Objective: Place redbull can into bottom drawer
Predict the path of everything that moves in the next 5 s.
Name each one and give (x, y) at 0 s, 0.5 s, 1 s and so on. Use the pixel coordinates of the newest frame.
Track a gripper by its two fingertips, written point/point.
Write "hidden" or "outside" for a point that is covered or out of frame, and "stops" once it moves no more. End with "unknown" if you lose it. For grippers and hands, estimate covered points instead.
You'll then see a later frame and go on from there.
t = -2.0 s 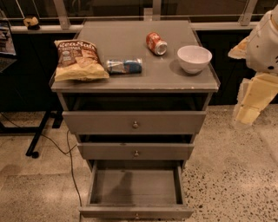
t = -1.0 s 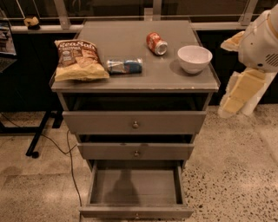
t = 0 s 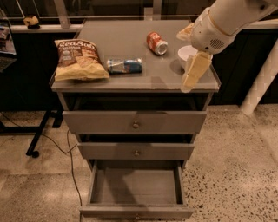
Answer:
robot gripper with yellow fingers: (185, 90)/(178, 36) (173, 84)/(164, 38) (170, 83)/(161, 40) (170, 83)/(162, 40) (163, 81)/(156, 39) (151, 76)/(141, 35) (139, 73)/(127, 34) (134, 73)/(124, 35) (134, 74)/(124, 37) (133, 77)/(125, 42) (132, 78)/(124, 48)

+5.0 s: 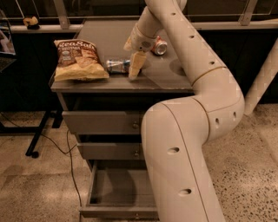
blue and silver Red Bull can: (125, 66) (124, 65) (124, 65) (124, 66) (125, 64) (127, 60) (131, 57) (136, 59) (139, 62) (143, 66) (150, 75)
robot gripper with yellow fingers: (132, 78)/(124, 48) (130, 73)/(125, 55) (129, 71)/(126, 58) (129, 72)/(126, 58) (131, 69)/(126, 55) (134, 65)/(127, 51) (139, 63)/(130, 47) (144, 67)/(135, 48) (148, 72)/(141, 51) (152, 76)/(146, 53) (157, 88)/(152, 63)

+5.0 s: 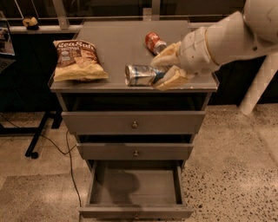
blue and silver Red Bull can: (150, 75) (156, 98) (158, 118) (159, 129) (159, 134) (159, 138) (157, 145) (156, 154) (155, 163) (155, 169) (155, 171)
robot gripper with yellow fingers: (157, 88)/(152, 63) (161, 109)/(158, 87) (161, 127)/(161, 107) (163, 138)/(162, 119) (163, 143)/(162, 125) (161, 147)/(162, 129) (160, 154)/(161, 137) (159, 163)/(160, 147) (158, 170)/(159, 156) (158, 176)/(158, 163) (158, 178)/(158, 165)

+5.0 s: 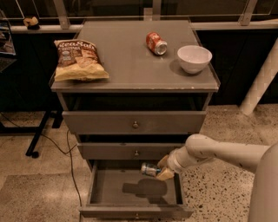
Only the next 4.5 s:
blue and silver Red Bull can: (155, 171) (154, 173) (152, 176) (149, 180) (146, 183) (144, 185) (143, 188) stops
robot gripper with yellow fingers: (158, 178)/(158, 165) (156, 180)/(157, 167) (154, 183)/(155, 171) (151, 186)/(153, 175) (148, 189)/(151, 178) (146, 192)/(149, 181) (145, 194)/(147, 183) (145, 194)/(147, 183) stops

